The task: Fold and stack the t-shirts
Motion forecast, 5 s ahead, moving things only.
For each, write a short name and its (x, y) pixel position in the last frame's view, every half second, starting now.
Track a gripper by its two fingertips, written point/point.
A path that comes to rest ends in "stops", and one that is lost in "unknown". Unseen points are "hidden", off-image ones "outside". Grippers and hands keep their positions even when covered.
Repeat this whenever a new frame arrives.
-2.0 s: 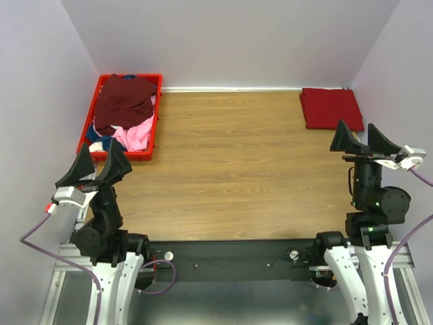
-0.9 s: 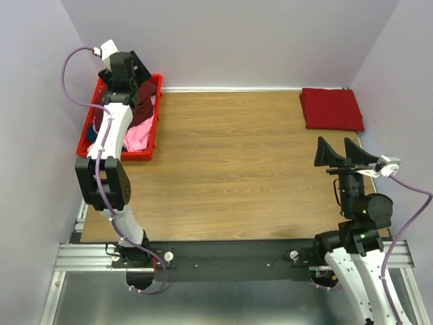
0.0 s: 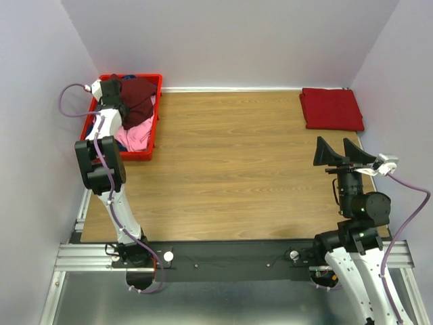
maroon t-shirt: (124, 103) (127, 101) (141, 102) (187, 119) (277, 148) (245, 174) (243, 176) (243, 176) (243, 176) (243, 174) (250, 156)
robot's left gripper: (120, 115)/(121, 114) (116, 101)/(116, 101) (148, 69)/(148, 69) (211, 70)/(211, 70) (244, 79)/(244, 79) (189, 115)/(200, 115) (167, 124)/(181, 124) (169, 145)/(183, 146) (175, 138)/(190, 139) (176, 144)/(191, 145) (185, 153)/(199, 154)
robot's right gripper: (322, 135)/(345, 137) (322, 135)/(344, 137) (319, 135)/(342, 136) (319, 135)/(341, 136) (316, 134)/(338, 136) (301, 132)/(323, 133) (267, 148)/(285, 149) (248, 169)/(266, 169) (252, 163)/(272, 165) (258, 164)/(277, 165) (263, 146)/(280, 146)

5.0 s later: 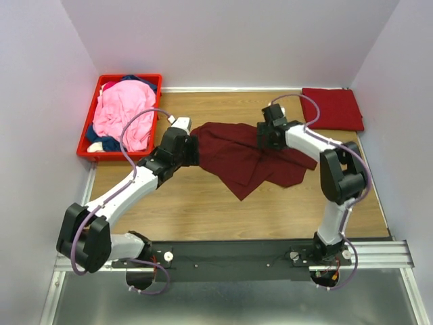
maroon t-shirt: (250, 155) (250, 154) (250, 154) (249, 155) (243, 164) (221, 188) (221, 188) (221, 188) (222, 187) (232, 171) (238, 163)
robot's left gripper: (185, 154)/(198, 155) (175, 144)/(187, 144) (170, 147)/(183, 146) (170, 147)/(183, 146) (164, 145)/(177, 144) (150, 143)/(163, 141) (176, 159)/(186, 158) (180, 166)/(189, 164) (180, 165)/(190, 163) (182, 166)/(192, 165) (199, 166)/(209, 166)
robot's right gripper: (261, 147)/(278, 147) (234, 182)/(243, 177) (240, 183)/(242, 182) (242, 181)/(242, 181) (192, 194)/(192, 194) (195, 196)/(206, 187) (275, 167)/(289, 170) (293, 174)/(304, 179) (289, 171)/(289, 171) (283, 87)/(290, 92) (273, 132)/(286, 137)

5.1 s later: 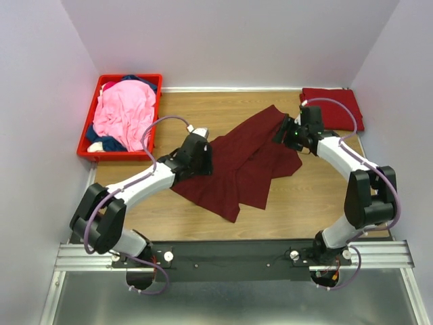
maroon t-shirt: (238, 163) (238, 163) (233, 153) (233, 148) (233, 148) (233, 148) (234, 148) (241, 147) (242, 147) (241, 147) (240, 150)
robot's left gripper: (201, 167)/(211, 168) (190, 175)/(200, 174) (180, 155)/(189, 153) (183, 148)/(193, 146) (198, 192)/(206, 192) (201, 191)/(209, 192) (208, 192)/(208, 192) (196, 149)/(196, 149) (185, 144)/(185, 144) (183, 144)/(183, 144) (175, 137)/(175, 137)
robot's right gripper: (273, 139)/(285, 144) (275, 139)/(284, 145) (282, 150)/(291, 159) (282, 149)/(291, 156) (277, 156)/(287, 162) (277, 158)/(287, 164) (277, 158)/(288, 164) (290, 127)/(300, 134) (291, 120)/(299, 129) (293, 122)/(293, 122) (298, 116)/(298, 116)

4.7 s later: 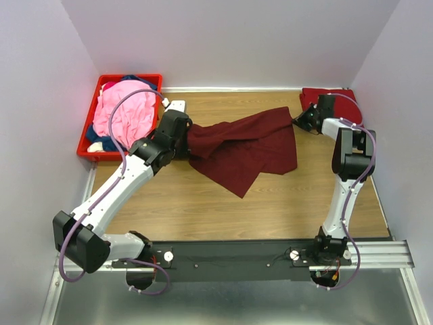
maroon t-shirt: (241, 147) (239, 153) (239, 161) (240, 168) (240, 158) (242, 146) (241, 149) (240, 150) (241, 151) stops
robot's left gripper: (182, 143)/(182, 143) (165, 131)/(165, 131) (161, 143)/(161, 143) (168, 151)/(168, 151) (172, 148)/(172, 148) (177, 122)/(177, 122) (189, 188)/(197, 188) (190, 175)/(190, 175) (184, 180)/(184, 180) (166, 159)/(166, 159) (159, 159)/(169, 158)
robot's right gripper: (292, 121)/(292, 121) (310, 116)/(310, 116) (305, 162)/(313, 167) (288, 169)/(297, 175) (277, 152)/(288, 156) (284, 134)/(295, 139) (289, 153)/(301, 158) (287, 160)/(298, 164) (288, 160)/(298, 165) (300, 164)/(310, 171) (299, 161)/(311, 168)

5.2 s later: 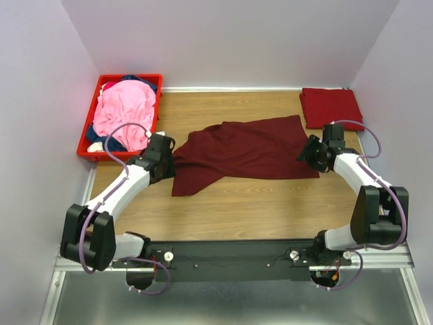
maroon t-shirt: (244, 152) (244, 152) (244, 152) (244, 152) (244, 152) (242, 150) (235, 140) (229, 99) (224, 106) (230, 140) (237, 173)
robot's left gripper: (165, 175)/(173, 173) (172, 190)/(180, 189) (177, 188)/(177, 188) (177, 186)/(177, 186) (177, 182)/(177, 182) (177, 181)/(177, 181) (172, 129)/(172, 129) (98, 31)/(98, 31) (14, 68)/(14, 68) (153, 83)/(153, 83) (187, 96)/(187, 96)
robot's right gripper: (298, 159)/(310, 166) (296, 159)/(308, 165) (296, 159)/(307, 165) (307, 164)/(320, 171) (309, 171)/(321, 178) (313, 171)/(314, 172) (316, 143)/(316, 143) (378, 42)/(378, 42) (419, 70)/(419, 70) (324, 116)/(324, 116) (304, 131)/(304, 131)

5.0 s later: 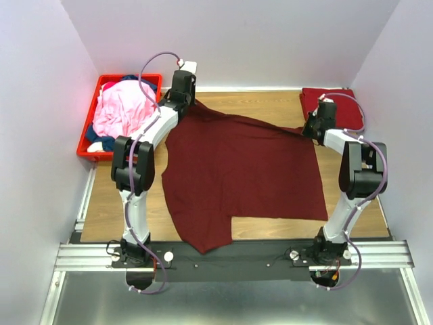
maroon t-shirt: (237, 173) (237, 174) (237, 176) (237, 179) (237, 182) stops
robot's left gripper: (187, 96)/(187, 96) (184, 100)/(184, 100) (177, 116)/(177, 116) (175, 130)/(175, 130) (177, 150)/(177, 150) (177, 155)/(177, 155) (178, 149)/(178, 149) (180, 162)/(180, 162) (183, 162)/(183, 162) (183, 159)/(183, 159) (184, 154)/(184, 154)
robot's right gripper: (304, 131)/(304, 131) (306, 122)/(306, 122) (309, 122)/(309, 122) (309, 135)/(309, 135) (310, 148)/(310, 148) (312, 150)/(312, 150) (312, 150)/(312, 150) (311, 152)/(313, 153) (318, 147)/(325, 150) (311, 145)/(315, 147) (311, 149)/(316, 152)

